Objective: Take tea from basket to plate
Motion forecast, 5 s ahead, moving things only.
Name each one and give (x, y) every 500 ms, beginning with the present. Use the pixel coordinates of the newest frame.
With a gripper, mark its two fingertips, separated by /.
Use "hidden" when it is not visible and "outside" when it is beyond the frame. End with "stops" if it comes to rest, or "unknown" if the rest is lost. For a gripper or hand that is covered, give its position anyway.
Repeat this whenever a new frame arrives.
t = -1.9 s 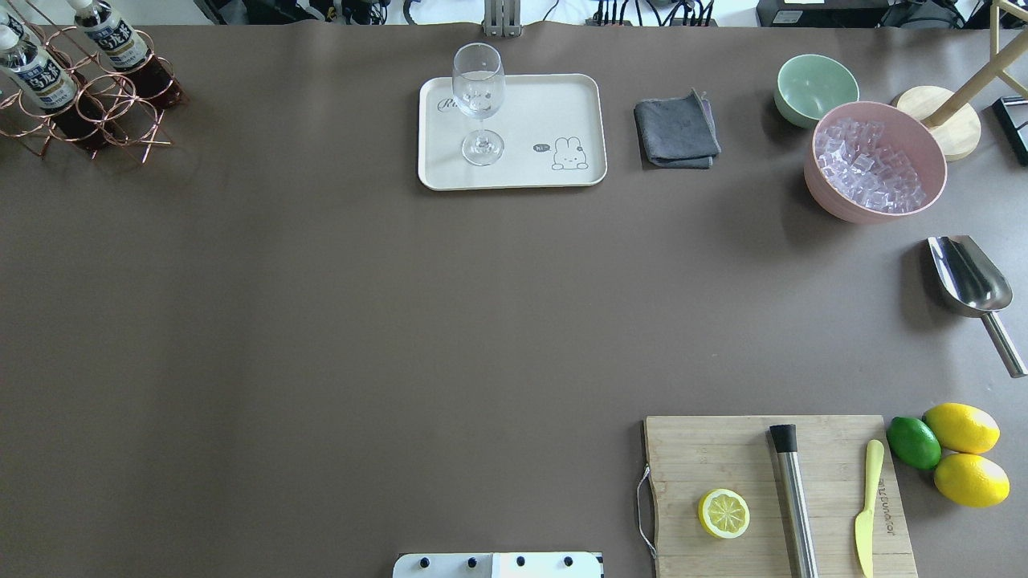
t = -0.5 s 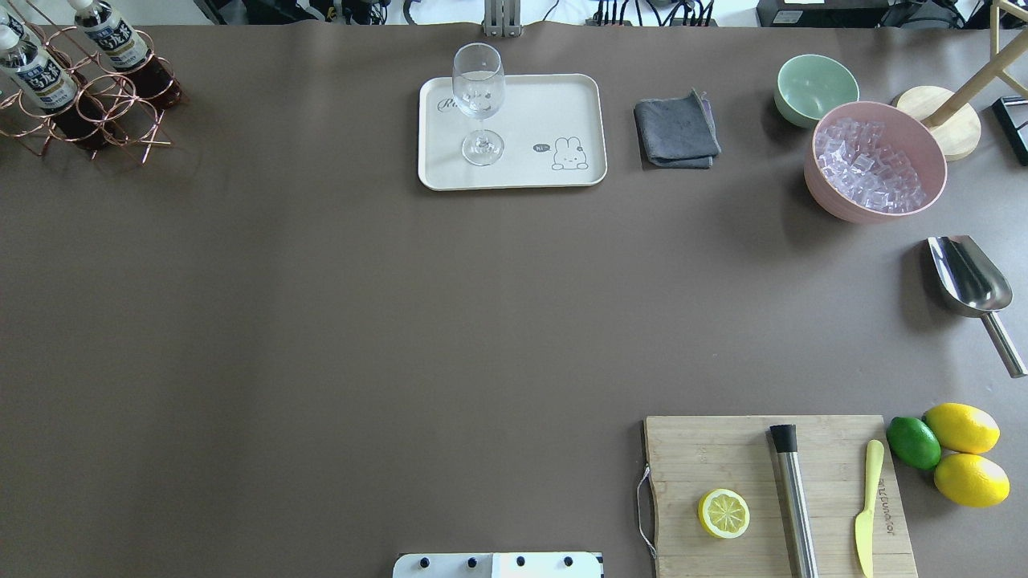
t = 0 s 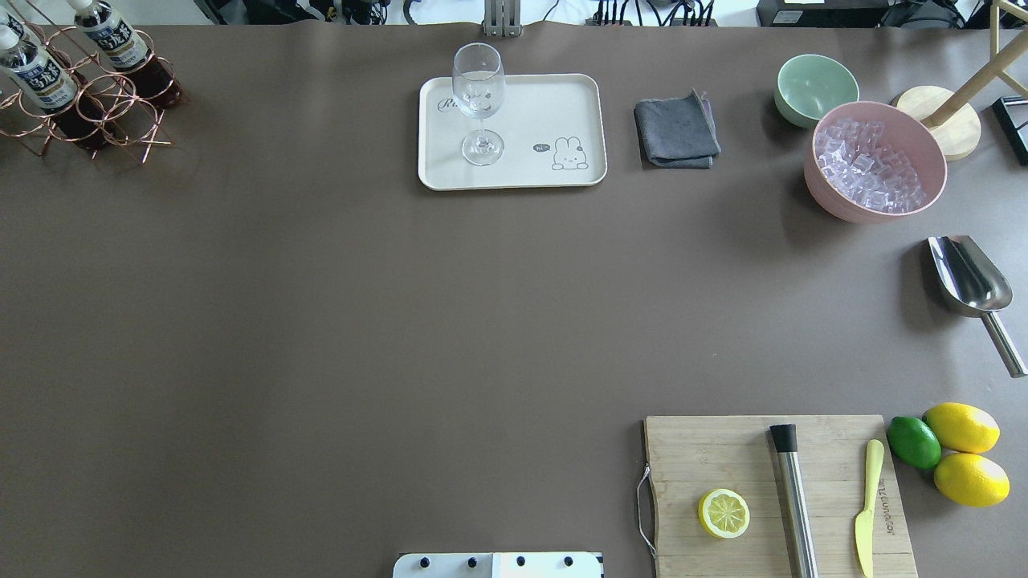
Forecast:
copper wire basket: (80, 93) (80, 93) (80, 93) (80, 93) (80, 93) (80, 93) (80, 93) (80, 93) (80, 93) (92, 111) (107, 136)
tea bottle with white cap: (127, 51) (127, 51) (127, 51) (127, 51) (127, 51) (127, 51) (127, 51) (127, 51) (127, 51) (146, 68) (170, 89)
tea bottle with white cap: (53, 90) (53, 90) (53, 90) (53, 90) (53, 90) (53, 90) (53, 90) (53, 90) (53, 90) (67, 111) (86, 139)
tea bottle with white cap: (29, 51) (29, 51) (29, 51) (29, 51) (29, 51) (29, 51) (29, 51) (29, 51) (29, 51) (33, 67) (38, 87)
robot's right gripper: outside outside outside (932, 183)/(987, 182) (834, 155)/(877, 135) (816, 158)/(846, 124) (800, 159)/(826, 114) (796, 160)/(816, 101) (782, 161)/(797, 98) (750, 155)/(763, 89) (702, 170)/(711, 100)

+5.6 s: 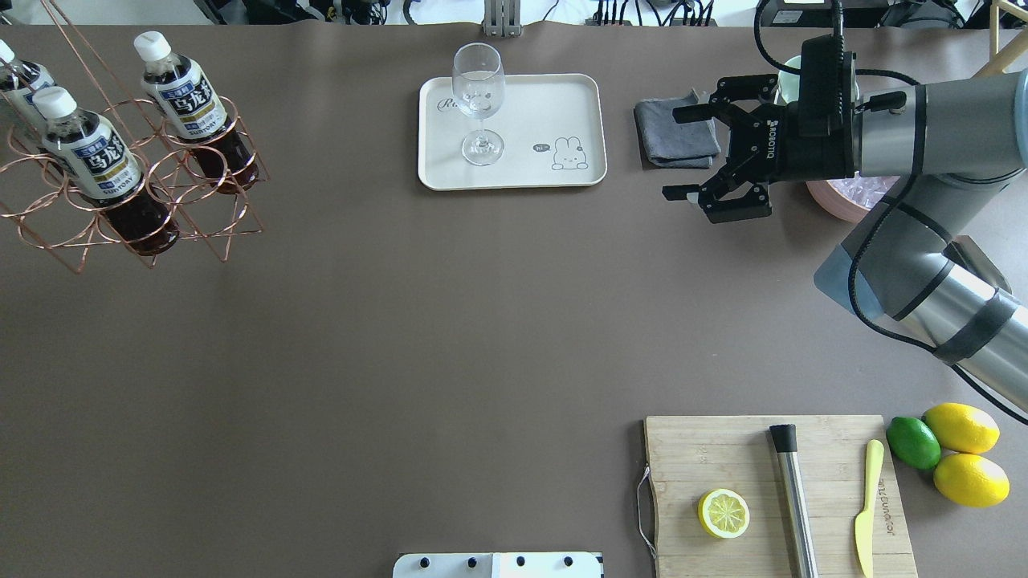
copper wire basket: (125, 164) (246, 187) (368, 260) (477, 284) (473, 298) (470, 310) (469, 320) stops
tea bottle with white cap: (199, 114) (302, 129) (434, 214) (536, 231) (534, 250) (532, 266) (530, 279) stops
tea bottle with white cap: (108, 172) (235, 204) (365, 278) (472, 303) (471, 318) (470, 332) (469, 344) stops
tea bottle with white cap: (43, 111) (157, 153) (298, 222) (411, 257) (404, 263) (399, 275) (397, 293) stops
robot's left gripper: (31, 21)/outside (197, 114)/(194, 92) (380, 180)/(379, 159) (454, 236)/(453, 215) (464, 244)/(463, 224) (470, 257)/(469, 236) (472, 259)/(471, 239) (472, 262)/(471, 241) (464, 266)/(463, 245) stops
robot's right gripper: (666, 191)/(677, 120) (656, 201)/(671, 132) (627, 228)/(641, 158) (613, 234)/(629, 162) (612, 229)/(630, 157) (624, 234)/(641, 163) (647, 241)/(662, 171) (644, 240)/(659, 170) (623, 247)/(638, 176) (567, 267)/(582, 199) (526, 271)/(544, 205)

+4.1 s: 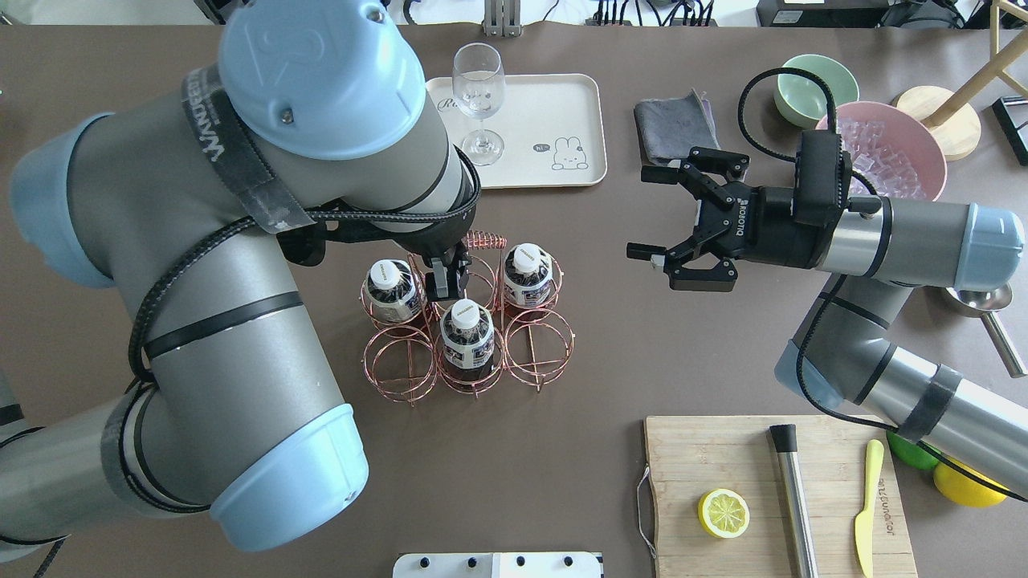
copper wire basket: (467, 321) (467, 321) (466, 321) (466, 321) (463, 320) (461, 320) (462, 319) (468, 318) (471, 315) (481, 312) (439, 284)
tea bottle with white cap: (527, 283) (526, 283) (525, 283) (524, 283) (524, 283) (524, 284) (525, 277) (531, 257) (556, 194) (587, 119) (600, 74)
tea bottle with white cap: (467, 344) (467, 344) (466, 345) (466, 345) (463, 343) (461, 341) (462, 339) (468, 337) (471, 337) (481, 336) (436, 306)
tea bottle with white cap: (394, 295) (392, 296) (391, 297) (390, 297) (390, 290) (390, 283) (391, 279) (392, 279) (397, 276) (404, 270) (372, 243)
robot's left gripper: (462, 266)/(461, 246) (460, 267)/(459, 246) (458, 267)/(458, 246) (457, 267)/(456, 247) (457, 266)/(456, 246) (455, 264)/(454, 243) (454, 263)/(453, 242) (453, 261)/(452, 240) (452, 261)/(451, 240) (448, 258)/(446, 237) (420, 228)/(419, 207)
robot's right gripper: (612, 250)/(626, 180) (554, 266)/(570, 200) (523, 274)/(541, 208) (516, 283)/(535, 217) (513, 285)/(530, 226) (512, 270)/(519, 245) (517, 266)/(524, 242) (523, 223)/(531, 198) (546, 155)/(556, 131) (576, 66)/(589, 45) outside

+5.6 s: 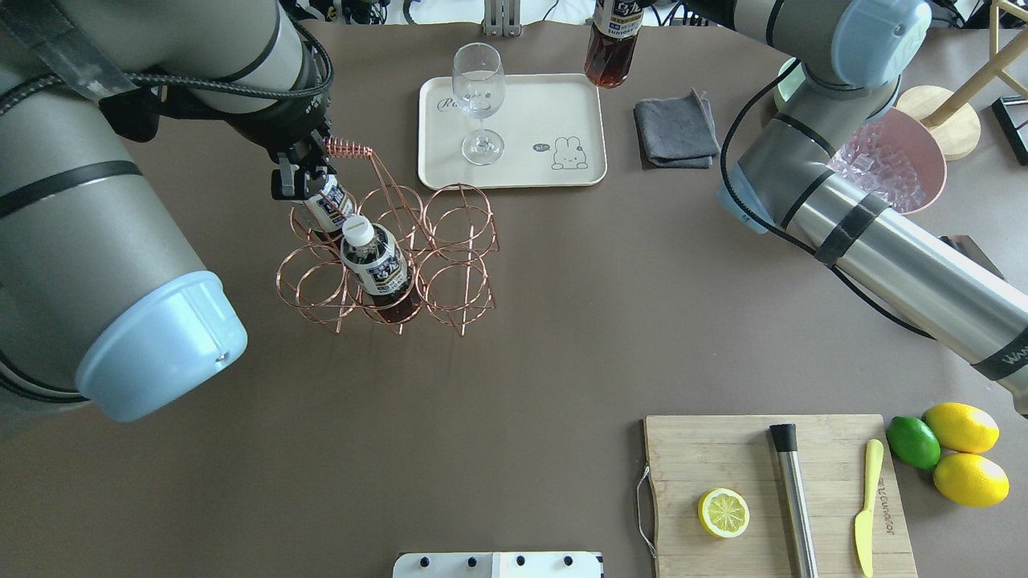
copper wire basket: (387, 250) (272, 199) (168, 154) (128, 124) (76, 94) stops
tea bottle with white cap: (615, 22) (580, 65) (574, 94) (573, 99) (576, 98) stops
tea bottle with white cap: (381, 270) (258, 218) (152, 171) (105, 136) (38, 102) (34, 101) (41, 100) stops
tea bottle with white cap: (332, 210) (212, 147) (106, 102) (66, 75) (17, 56) stops
robot's left gripper: (317, 167)/(319, 146) (157, 96)/(161, 76) (43, 40)/(48, 22) outside outside outside outside outside outside outside outside
robot's right gripper: outside (578, 12)/(598, 2) (573, 46)/(592, 36) (572, 49)/(590, 39) (563, 55)/(595, 35) (554, 61)/(605, 27) (568, 35)/outside (593, 14)/outside (647, 63)/(685, 24) (754, 102)/(792, 74) (884, 122)/(920, 93)

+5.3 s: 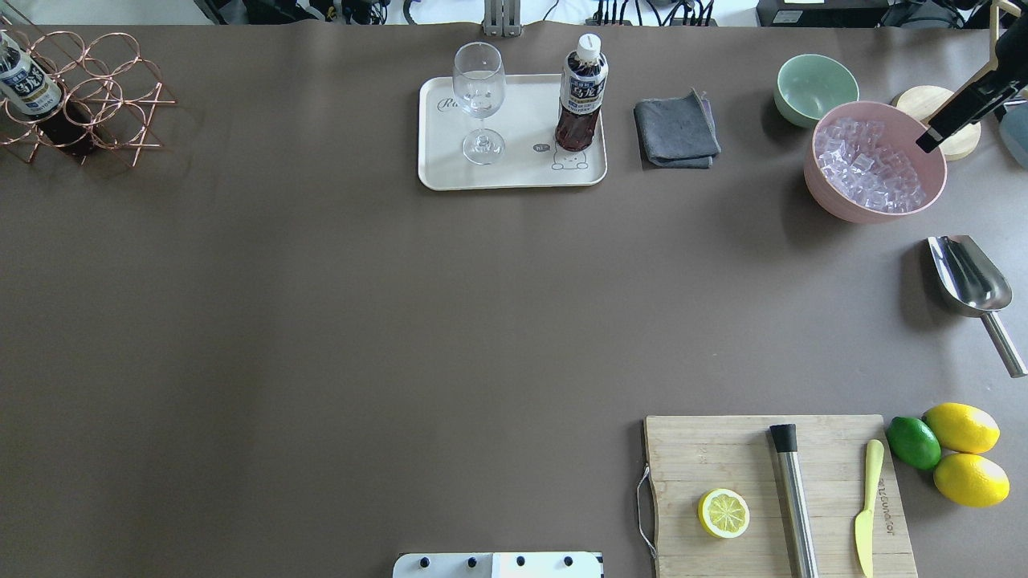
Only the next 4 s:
robot's right gripper: (915, 137)/(955, 110) (973, 213)/(1025, 193) outside outside outside outside outside stops

